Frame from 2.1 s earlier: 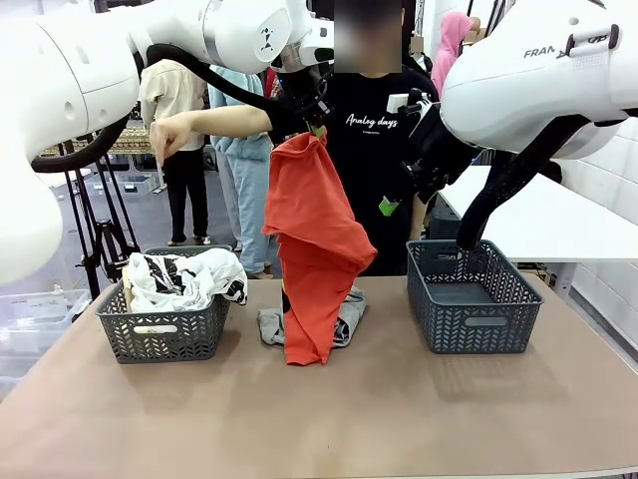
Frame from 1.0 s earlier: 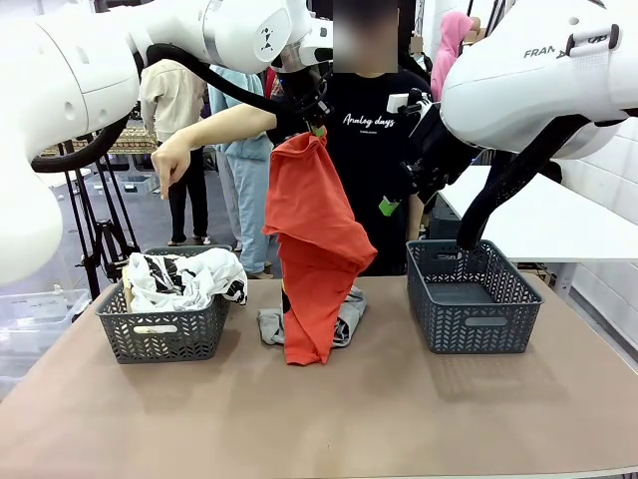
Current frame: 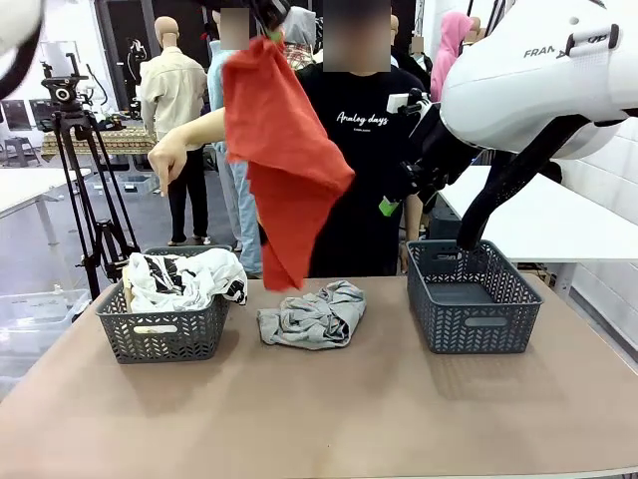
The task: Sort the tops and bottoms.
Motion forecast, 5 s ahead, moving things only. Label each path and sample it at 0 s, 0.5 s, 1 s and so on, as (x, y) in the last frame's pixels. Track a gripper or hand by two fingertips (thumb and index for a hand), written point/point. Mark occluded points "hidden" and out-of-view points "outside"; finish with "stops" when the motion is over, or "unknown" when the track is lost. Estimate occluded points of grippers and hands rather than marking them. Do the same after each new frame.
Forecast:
orange cartoon sweatshirt: (283, 160) (170, 128) (160, 155) (155, 185) (155, 217) (164, 232) (173, 249) (181, 265) (181, 265) (183, 273) (172, 281)
hand on the left: (169, 182)/(164, 197) (165, 179)/(161, 193) (222, 186)/(217, 198) (272, 232)/(268, 240) (292, 255)/(287, 262) (300, 262)/(295, 269) stops
robot's left gripper: (271, 33)/(269, 31) outside (140, 3)/(137, 1) (121, 31)/(117, 28) (133, 127)/(129, 125) (137, 126)/(133, 124) (147, 178)/(143, 177) (149, 230)/(145, 230) (156, 227)/(152, 227) (176, 274)/(173, 275) (169, 312)/(166, 313)

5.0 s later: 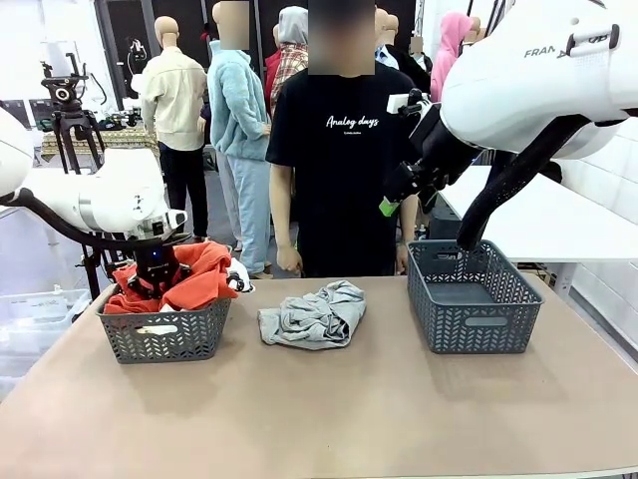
robot's left gripper: (169, 312)/(166, 313) (169, 301)/(166, 302) (168, 300)/(164, 301) (177, 286)/(153, 292) (179, 266)/(139, 275) (180, 266)/(140, 275) (180, 266)/(140, 275) (195, 214)/(153, 218) (214, 207)/(175, 204) (214, 202)/(176, 199) (131, 173)/(91, 177)

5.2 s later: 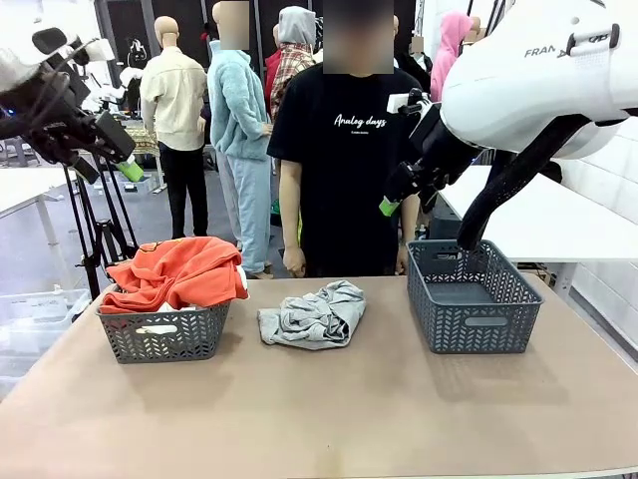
gray shorts: (315, 317) (315, 317) (315, 317) (315, 317) (315, 317) (315, 317) (315, 318) (314, 319) (314, 320) (314, 308) (310, 284)
robot's right gripper: (420, 202)/(384, 211) (378, 219)/(347, 226) (354, 233)/(326, 237) (345, 238)/(316, 244) (333, 264)/(304, 273) (341, 286)/(310, 293) (339, 308)/(308, 313) (329, 308)/(304, 314) (331, 318)/(322, 320) (329, 313)/(327, 314) (324, 244)/(322, 245)

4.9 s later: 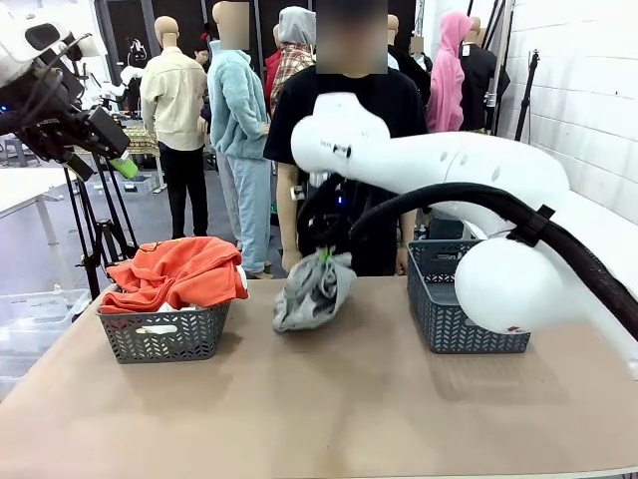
gray shorts: (314, 292) (293, 249) (313, 251) (333, 210) (322, 201) (328, 199) stops
hand on the left: (302, 267)/(297, 275) (301, 267)/(296, 275) (302, 268)/(297, 276) (304, 269)/(299, 277) (305, 269)/(300, 277) (306, 269)/(301, 277) (274, 258)/(267, 265) (242, 247)/(233, 253) (209, 236)/(198, 241) (195, 209)/(185, 220) (181, 182)/(172, 199)
hand on the right: (397, 267)/(402, 274) (397, 267)/(402, 274) (398, 267)/(402, 274) (399, 267)/(403, 275) (400, 267)/(404, 275) (400, 267)/(404, 275) (403, 267)/(407, 275) (406, 266)/(410, 275) (409, 265)/(413, 274) (413, 264)/(417, 274) (418, 263)/(422, 273)
robot's right gripper: (326, 261)/(324, 262) (309, 220)/(308, 221) (319, 224)/(317, 224) (341, 172)/(339, 173) (339, 158)/(337, 159) stops

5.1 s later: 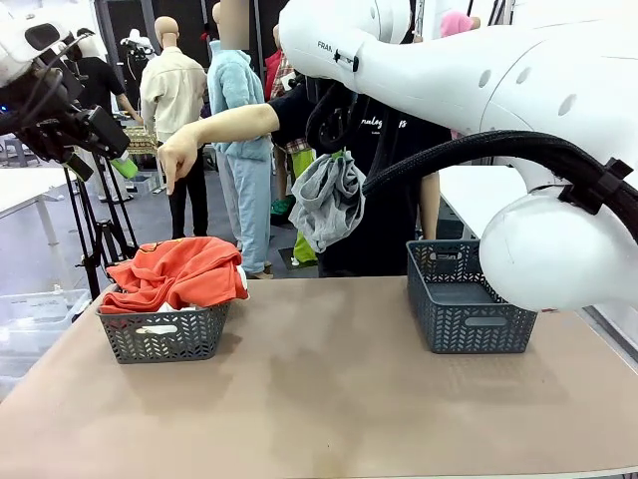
orange cartoon sweatshirt: (178, 275) (178, 275) (178, 275) (178, 275) (178, 276) (178, 276) (178, 277) (178, 280) (177, 282) (176, 284) (172, 287)
gray shorts: (328, 199) (328, 199) (328, 199) (283, 190) (242, 190) (223, 199) (205, 215) (186, 241) (166, 267) (165, 271) (162, 281)
hand on the left: (178, 177)/(169, 195) (176, 179)/(169, 197) (173, 181)/(167, 199) (170, 178)/(164, 195) (174, 172)/(168, 187) (181, 167)/(176, 179) (204, 180)/(199, 190) (249, 220)/(244, 230) (294, 260)/(289, 269) (297, 263)/(292, 272) (298, 264)/(293, 272)
hand on the right: (419, 262)/(423, 272) (414, 262)/(418, 272) (409, 262)/(413, 272) (407, 262)/(411, 272) (406, 263)/(410, 273) (406, 263)/(410, 273) (406, 264)/(410, 274) (406, 265)/(410, 274) stops
robot's right gripper: (341, 157)/(339, 159) (341, 157)/(339, 159) (341, 157)/(339, 159) (300, 145)/(299, 146) (269, 149)/(267, 150) (256, 152)/(255, 153) (199, 172)/(198, 173) (177, 225)/(176, 226) (178, 262)/(177, 263) (180, 265)/(179, 266) (182, 298)/(181, 299)

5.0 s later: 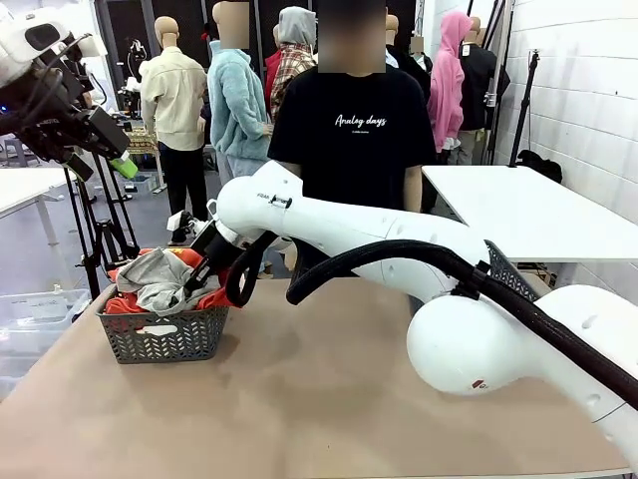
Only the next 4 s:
robot's right gripper: (182, 298)/(181, 299) (180, 290)/(177, 294) (178, 268)/(168, 283) (181, 253)/(168, 273) (179, 243)/(165, 264) stops

